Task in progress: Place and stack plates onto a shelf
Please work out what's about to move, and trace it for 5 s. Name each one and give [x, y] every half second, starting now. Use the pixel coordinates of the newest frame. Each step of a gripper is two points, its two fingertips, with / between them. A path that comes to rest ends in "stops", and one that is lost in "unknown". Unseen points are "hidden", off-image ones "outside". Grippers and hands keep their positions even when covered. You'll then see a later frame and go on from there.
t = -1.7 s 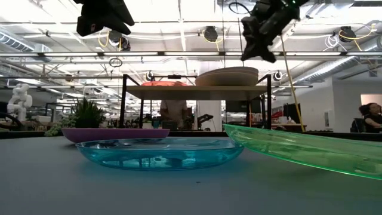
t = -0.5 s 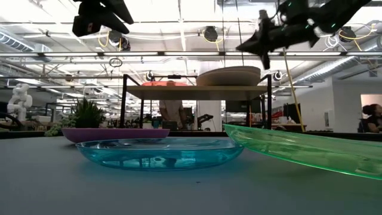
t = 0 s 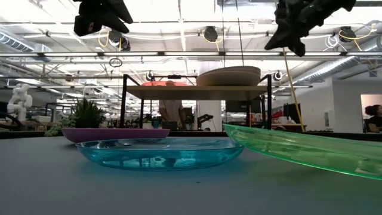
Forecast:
robot's left gripper: [128, 32]/[132, 23] [128, 31]/[131, 22] [127, 31]/[131, 22] [127, 32]/[130, 22] [124, 28]/[127, 18] [123, 27]/[126, 17] [124, 28]/[127, 18] [120, 27]/[124, 16] [81, 38]/[89, 27] [30, 54]/[52, 41] [19, 96]/[46, 83]
robot's right gripper: [265, 48]/[265, 48] [259, 66]/[259, 66] [254, 73]/[254, 73] [256, 73]/[256, 73] [252, 62]/[252, 62] [243, 73]/[243, 73] [244, 74]/[244, 74] [249, 33]/[249, 33] [255, 11]/[255, 11] [263, 15]/[263, 15] [267, 6]/[267, 6]

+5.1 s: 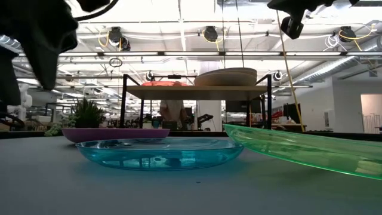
translucent blue plate: [160, 153] [160, 153] [160, 153] [167, 153] [170, 152] [172, 122] [160, 50] [158, 52] [157, 54] [155, 56] [163, 67]
translucent green plate: [319, 152] [319, 152] [319, 152] [319, 152] [319, 152] [325, 143] [328, 164] stops
robot's left gripper: [15, 106]/[49, 91] [43, 149]/[91, 126] [71, 162]/[111, 139] [99, 154]/[123, 139] [108, 149]/[109, 149] [110, 116]/[110, 116] [111, 65]/[111, 65] [130, 37]/[130, 37] [132, 39]/[132, 39] [133, 52]/[133, 52] [142, 71]/[142, 71]
robot's right gripper: [268, 4]/[268, 4] [269, 2]/[269, 2] outside outside [270, 0]/[270, 0] [271, 1]/[271, 1] [271, 2]/[271, 2] [269, 7]/[269, 7] [262, 14]/[262, 14] stops

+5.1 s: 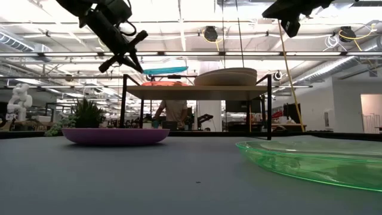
translucent blue plate: [165, 70] [166, 72] [166, 76] [166, 80] [165, 84] stops
robot's left gripper: [143, 71]/[143, 71] [144, 71]/[144, 71] [140, 74]/[140, 74] [140, 77]/[141, 77] [141, 76]/[144, 74] [145, 54]/[147, 51] [138, 32]/[140, 27] [123, 29]/[125, 23] [115, 23]/[118, 17] [112, 21]/[115, 14] [94, 5]/outside
robot's right gripper: [262, 14]/[262, 14] [262, 14]/[262, 14] [262, 14]/[262, 14] [262, 14]/[262, 14] [262, 14]/[262, 14] [264, 15]/[264, 15] [273, 20]/[273, 20] [272, 23]/[272, 23] [275, 18]/[275, 18] [266, 20]/[266, 20] [230, 27]/[230, 27]

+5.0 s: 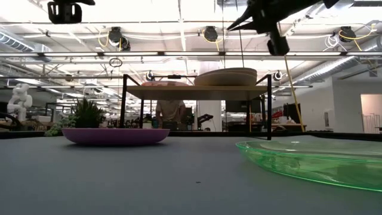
purple plate: [116, 136] [116, 136] [116, 136] [116, 136] [116, 136] [116, 136] [116, 136] [114, 136] [108, 134] [107, 136] [107, 137]
robot's left gripper: [94, 5]/outside [85, 18]/[84, 13] [85, 34]/[85, 28] [86, 32]/[86, 26] [86, 32]/[86, 26] [86, 32]/[86, 26] [88, 33]/[88, 27] [89, 34]/[89, 28] [88, 34]/[89, 28] [84, 36]/[84, 30] [79, 33]/[79, 27]
robot's right gripper: [230, 27]/[230, 27] [205, 46]/[209, 55] [186, 86]/[192, 97] [168, 112]/[175, 122] [170, 120]/[178, 129] [172, 122]/[178, 129] [164, 114]/[170, 121] [163, 131]/[168, 138] [164, 136]/[165, 136] [179, 118]/[179, 118] [173, 111]/[177, 116]

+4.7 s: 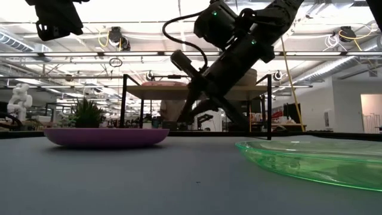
purple plate: [107, 137] [107, 137] [109, 133] [118, 112] [156, 79] [194, 47] [232, 14] [239, 5] hidden [240, 1] [229, 8]
robot's left gripper: [81, 34]/[81, 28] [80, 33]/[80, 28] [79, 35]/[79, 30] [79, 36]/[79, 30] [81, 33]/[81, 28] [88, 31]/[88, 26] [90, 31]/[90, 26] stops
robot's right gripper: [180, 116]/[180, 116] [169, 124]/[179, 135] [161, 127]/[171, 138] [168, 128]/[168, 129] [194, 84]/[194, 84] [248, 47]/[248, 47] [265, 33]/[265, 33] [257, 19]/[257, 19] [262, 1]/[262, 1] [257, 0]/[257, 0] [254, 20]/[254, 20]

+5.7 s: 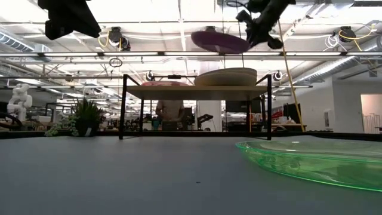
purple plate: [221, 42] [227, 57] [229, 62] [232, 68] [232, 69] [217, 64] [223, 70] [224, 72] stops
robot's left gripper: [99, 36]/[100, 32] [109, 46]/[111, 41] [113, 43]/[115, 39] [113, 43]/[115, 38] [113, 40]/[115, 35] [112, 39]/[113, 34] [111, 39]/[112, 33] [109, 38]/[110, 32] [108, 38]/[109, 32] [108, 38]/[109, 32] [128, 25]/[131, 17]
robot's right gripper: [245, 51]/[245, 51] [251, 66]/[251, 66] [253, 70]/[253, 70] [256, 72]/[256, 72] [256, 72]/[256, 72] [243, 71]/[243, 72] [248, 74]/[248, 74] [249, 74]/[251, 76] [251, 56]/[257, 59] [262, 10]/[267, 16] outside/[273, 5]

